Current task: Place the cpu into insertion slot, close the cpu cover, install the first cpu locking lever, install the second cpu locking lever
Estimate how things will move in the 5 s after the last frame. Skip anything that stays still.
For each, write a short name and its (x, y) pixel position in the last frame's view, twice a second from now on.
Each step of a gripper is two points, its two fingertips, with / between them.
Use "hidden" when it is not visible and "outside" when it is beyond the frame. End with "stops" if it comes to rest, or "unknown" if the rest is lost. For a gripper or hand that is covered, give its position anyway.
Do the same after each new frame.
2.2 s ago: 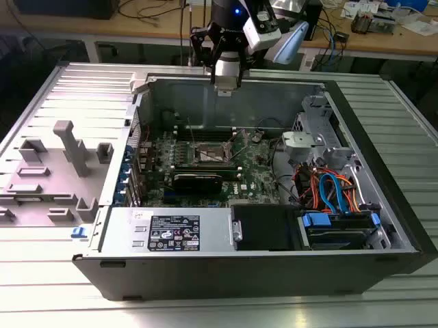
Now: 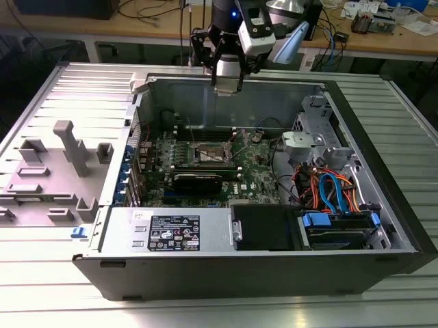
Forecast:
silver CPU chip: (227, 86) (227, 88) (226, 90) (226, 91) (226, 92) (226, 92) (226, 92) (226, 94) (226, 95) stops
gripper: (238, 87)/(215, 84) (238, 90)/(217, 85) (238, 92)/(218, 86) (239, 95)/(218, 88) (238, 95)/(218, 88) (238, 95)/(218, 88) (238, 95)/(218, 88) (238, 96)/(219, 88) (238, 98)/(220, 89) (238, 101)/(222, 90) (238, 102)/(223, 92)

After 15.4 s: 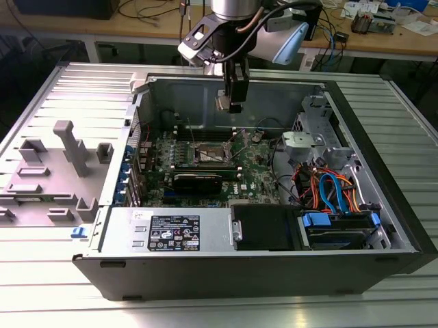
silver CPU chip: (228, 103) (228, 103) (228, 103) (228, 103) (228, 106) (228, 109) (229, 112) (228, 115) stops
gripper: (234, 111)/(230, 98) (234, 111)/(230, 98) (234, 111)/(230, 98) (234, 112)/(231, 98) (233, 113)/(232, 100) (232, 116)/(232, 103) (232, 121)/(232, 107) stops

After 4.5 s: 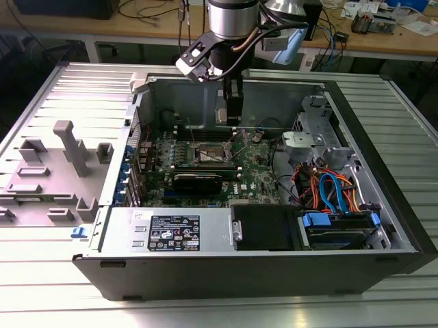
silver CPU chip: (229, 116) (229, 116) (229, 116) (229, 116) (228, 117) (224, 119) (222, 121) (221, 123) (221, 124) stops
gripper: (232, 124)/(230, 110) (232, 124)/(230, 110) (232, 124)/(230, 110) (232, 124)/(230, 110) (232, 124)/(230, 110) (227, 127)/(225, 114) (224, 131)/(223, 117) (224, 131)/(223, 117) (224, 132)/(223, 118) stops

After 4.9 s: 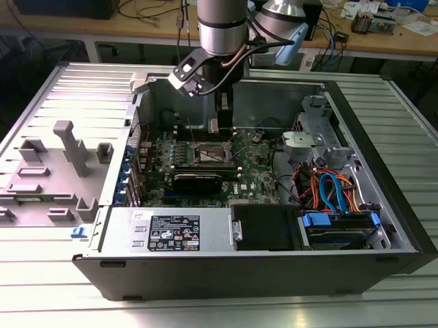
silver CPU chip: (220, 126) (218, 130) (216, 133) (215, 136) (214, 140) (214, 144) (213, 147) (213, 148) stops
gripper: (224, 134)/(223, 120) (222, 137)/(220, 123) (219, 140)/(218, 127) (219, 144)/(217, 130) (218, 149)/(217, 136) (217, 152)/(216, 138) (217, 154)/(216, 141) (217, 156)/(215, 142) stops

